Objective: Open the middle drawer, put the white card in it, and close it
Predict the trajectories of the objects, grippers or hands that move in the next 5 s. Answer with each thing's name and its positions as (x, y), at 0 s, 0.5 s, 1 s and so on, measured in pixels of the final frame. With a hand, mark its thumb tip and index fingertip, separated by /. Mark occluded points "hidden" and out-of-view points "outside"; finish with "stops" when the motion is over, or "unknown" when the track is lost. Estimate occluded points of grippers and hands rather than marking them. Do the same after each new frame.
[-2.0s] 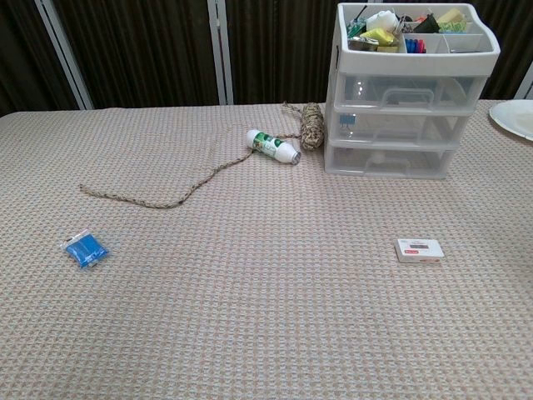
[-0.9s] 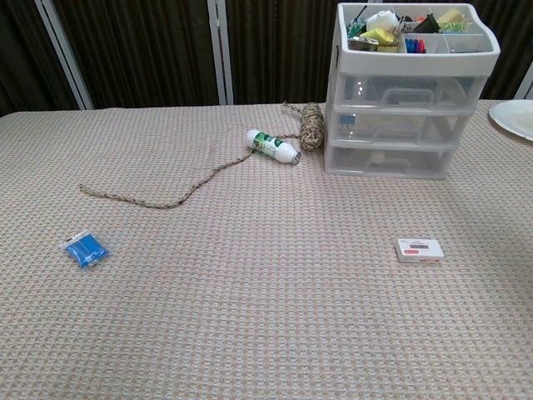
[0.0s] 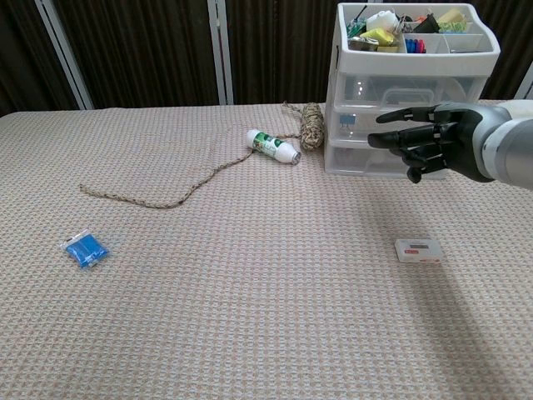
right robot hand: (369, 140)/(376, 120) (371, 118)/(390, 102) (384, 113)/(400, 103) (377, 107)/(395, 101) (375, 102)/(391, 97) (374, 108)/(391, 103) (376, 113)/(393, 108) (392, 114)/(399, 102) (424, 104)/(426, 71) (442, 109)/(443, 77) (447, 111)/(447, 98)

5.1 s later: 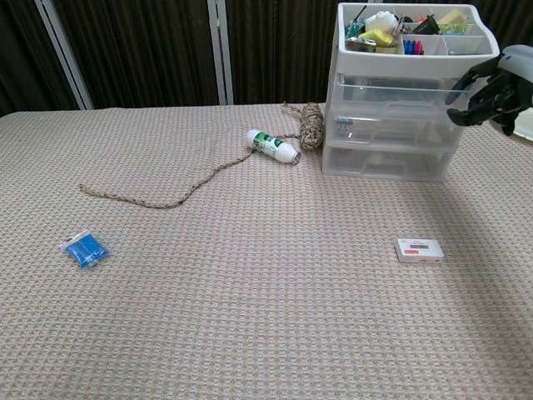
clear plastic drawer: (409, 101) (412, 108) (413, 113) (415, 118) stops
right robot hand: (448, 111)/(447, 102) (458, 115)/(456, 107) (465, 122)/(460, 111) (476, 126)/(475, 85) (486, 185)/(475, 127) (478, 237)/(463, 184) (461, 259)/(452, 213) (443, 263)/(437, 222) (435, 262)/(432, 233) (433, 260)/(431, 241) (430, 249)/(429, 230)

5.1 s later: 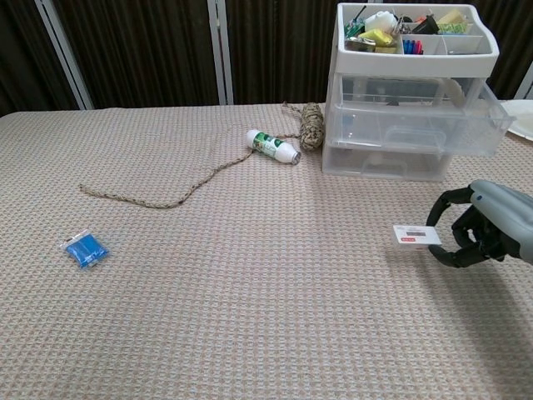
white card box with red label: (416, 238) (455, 181) (458, 80) (439, 96) (428, 131) (428, 131) (428, 131) (428, 131) (432, 126) (433, 120) (431, 118)
right robot hand: (430, 247)/(428, 227) (472, 193)/(471, 173) (476, 90)/(475, 71) (462, 73)/(465, 40) (455, 85)/(454, 39) (448, 107)/(434, 62) (510, 248)/(441, 161) (490, 248)/(424, 171) (467, 236)/(409, 162) (446, 227)/(394, 152) (432, 223)/(381, 148)

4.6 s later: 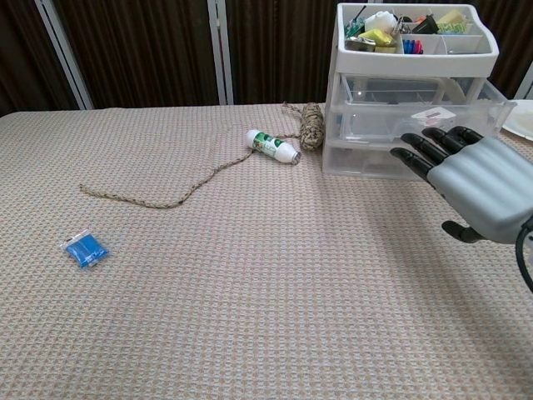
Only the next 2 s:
white card box with red label: (433, 119) (431, 118) (424, 107) (417, 96) (416, 95)
clear plastic drawer: (419, 112) (417, 112) (413, 102) (408, 92) (406, 92)
right robot hand: (442, 225)/(391, 151) (430, 223)/(379, 147) (423, 204)/(378, 133) (422, 183)/(385, 113) (428, 187)/(390, 114)

